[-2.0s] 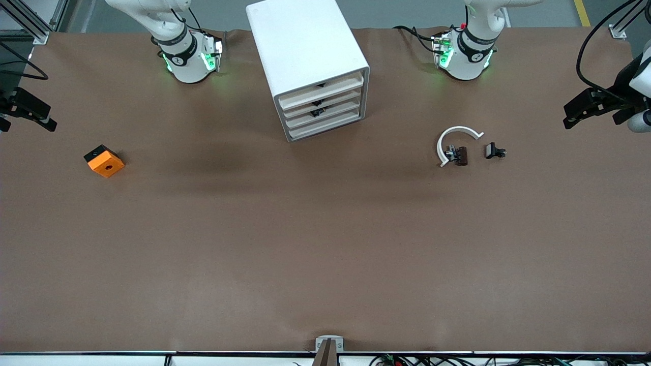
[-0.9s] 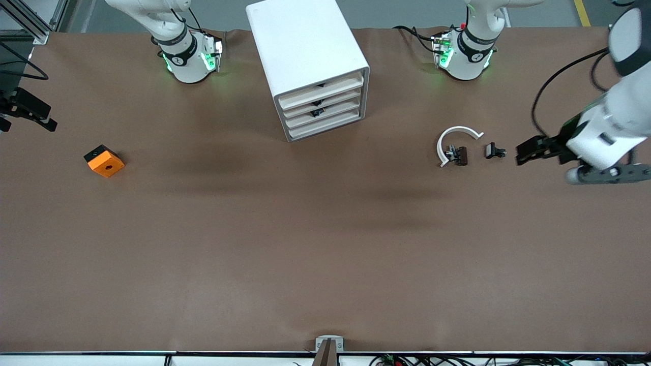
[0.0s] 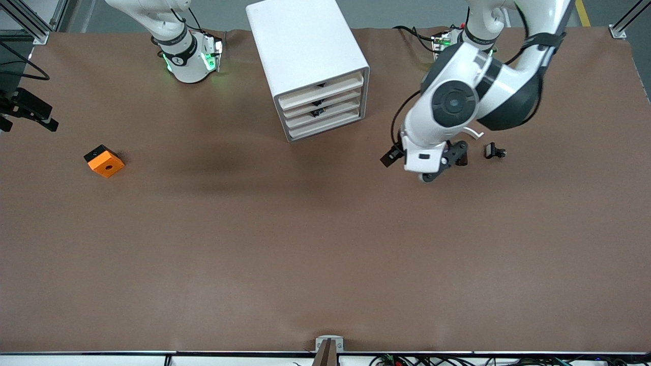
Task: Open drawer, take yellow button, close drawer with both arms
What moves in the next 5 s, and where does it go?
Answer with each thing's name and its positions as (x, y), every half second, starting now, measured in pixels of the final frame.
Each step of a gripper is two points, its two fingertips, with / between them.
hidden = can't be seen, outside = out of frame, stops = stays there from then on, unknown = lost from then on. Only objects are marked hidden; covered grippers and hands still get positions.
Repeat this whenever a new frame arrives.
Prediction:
white top drawer: (308, 48) (308, 48) (308, 48) (308, 48) (308, 48) (308, 48) (314, 66) (323, 90) (329, 105) (333, 116) (334, 119)
yellow button with black body: hidden hidden hidden hidden hidden hidden (325, 87) (334, 103) (340, 117) (345, 128) (346, 131)
robot's left gripper: (388, 157)/(412, 135) (360, 134)/(367, 104) (339, 128)/(335, 100) (329, 119)/(322, 100) (330, 106)/(325, 91) (324, 95)/(322, 87) (324, 96)/(323, 93) (339, 125)/(338, 122) (349, 151)/(347, 146) (363, 181)/(354, 159) (389, 202)/(385, 172)
robot's right gripper: (12, 128)/(55, 128) (13, 128)/(55, 128) (13, 128)/(56, 128) (13, 128)/(56, 128) (13, 128)/(55, 128) (12, 128)/(55, 128) (12, 128)/(55, 128) (32, 146)/(72, 146) (43, 165)/(81, 164) (116, 159)/(152, 162) (218, 135)/(253, 140)

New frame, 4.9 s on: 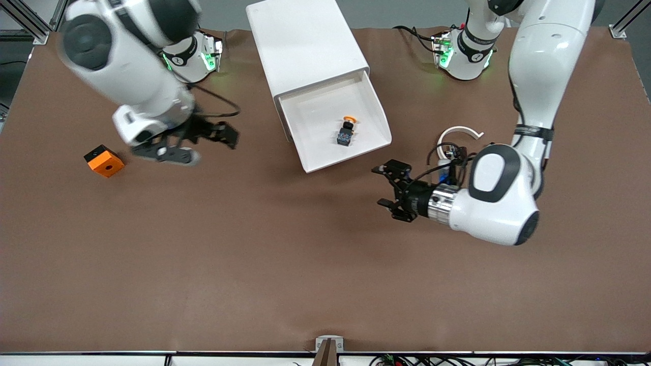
yellow button with black body: (346, 131) (346, 131) (346, 131) hidden hidden hidden hidden hidden hidden (187, 189) (140, 205)
robot's left gripper: (378, 199)/(372, 170) (417, 206)/(416, 172) (434, 212)/(443, 178) (448, 219)/(463, 189) (468, 216)/(490, 192) (469, 204)/(494, 182) (477, 198)/(504, 176) (459, 189)/(488, 171) (424, 192)/(452, 177) (378, 179)/(406, 169) (351, 163)/(378, 154)
robot's right gripper: (194, 141)/(229, 146) (277, 125)/(310, 131) (320, 122)/(350, 132) (330, 126)/(359, 137) (328, 130)/(357, 141) (328, 133)/(357, 143) (331, 135)/(356, 143) (339, 137)/(351, 142) (309, 155)/(323, 159) (207, 186)/(222, 190) (122, 220)/(136, 222)

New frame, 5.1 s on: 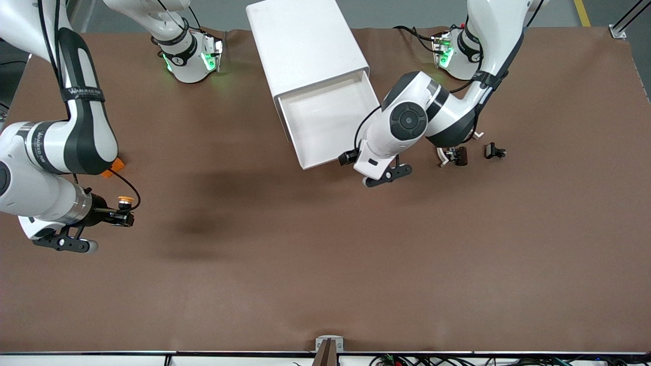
white top drawer: (332, 116) (322, 88) (314, 64) (311, 55) (308, 48) stops
robot's left gripper: (347, 160)/(374, 150) (329, 131)/(356, 123) (319, 108)/(346, 101) (314, 100)/(340, 92) (312, 115)/(339, 104) (357, 168)/(382, 151) (416, 199)/(444, 182) (493, 184)/(530, 171) (552, 160)/(598, 152) (565, 130)/(612, 125) (558, 124)/(604, 118)
robot's right gripper: (116, 220)/(130, 222) (104, 223)/(118, 225) (116, 222)/(128, 224) (119, 221)/(130, 224) (122, 220)/(133, 221) (121, 220)/(135, 222) (113, 222)/(137, 225) (99, 216)/(129, 216) (67, 194)/(103, 192) (41, 189)/(81, 187) (42, 167)/(82, 166)

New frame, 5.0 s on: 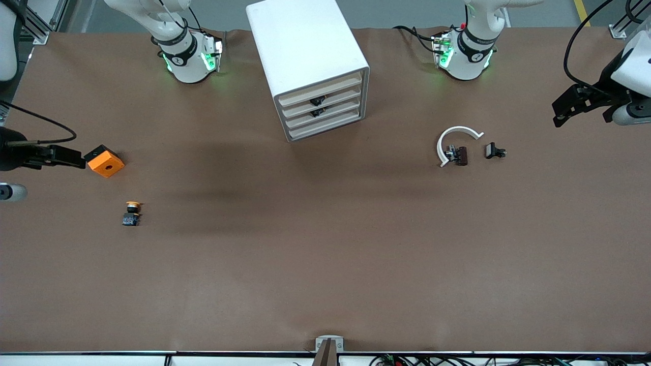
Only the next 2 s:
robot's left gripper: (557, 123)/(603, 118) (548, 114)/(594, 113) (542, 108)/(586, 108) (543, 108)/(588, 108) (548, 109)/(593, 108)
robot's right gripper: (42, 165)/(83, 164) (29, 148)/(73, 147) (24, 136)/(66, 137) (15, 122)/(59, 123) (24, 118)/(65, 119)

